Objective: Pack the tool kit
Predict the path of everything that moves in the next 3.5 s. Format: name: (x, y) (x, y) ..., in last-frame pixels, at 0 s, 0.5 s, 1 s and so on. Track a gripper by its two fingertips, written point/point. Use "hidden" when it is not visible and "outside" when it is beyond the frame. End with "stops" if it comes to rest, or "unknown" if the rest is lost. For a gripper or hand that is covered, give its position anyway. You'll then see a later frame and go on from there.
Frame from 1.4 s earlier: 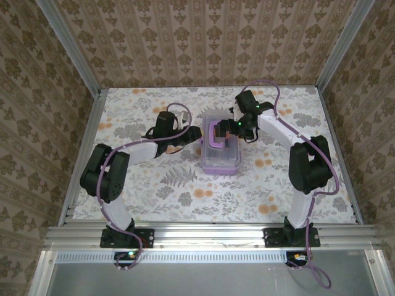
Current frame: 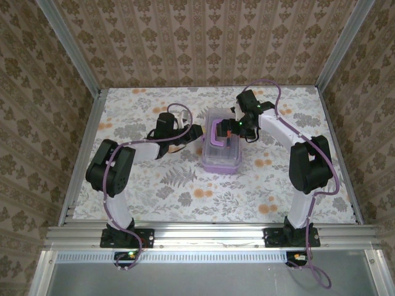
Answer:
robot's left gripper: (201, 133)/(205, 132) (201, 134)/(204, 132) (200, 138)/(203, 137) (201, 138)/(205, 137) (202, 137)/(205, 135) (202, 137)/(204, 135) (146, 119)/(165, 116) (111, 146)/(134, 143)
robot's right gripper: (220, 135)/(239, 137) (220, 135)/(239, 137) (220, 135)/(239, 137) (220, 135)/(239, 137) (220, 135)/(239, 136) (221, 134)/(240, 136) (266, 120)/(288, 121) (268, 142)/(289, 143)

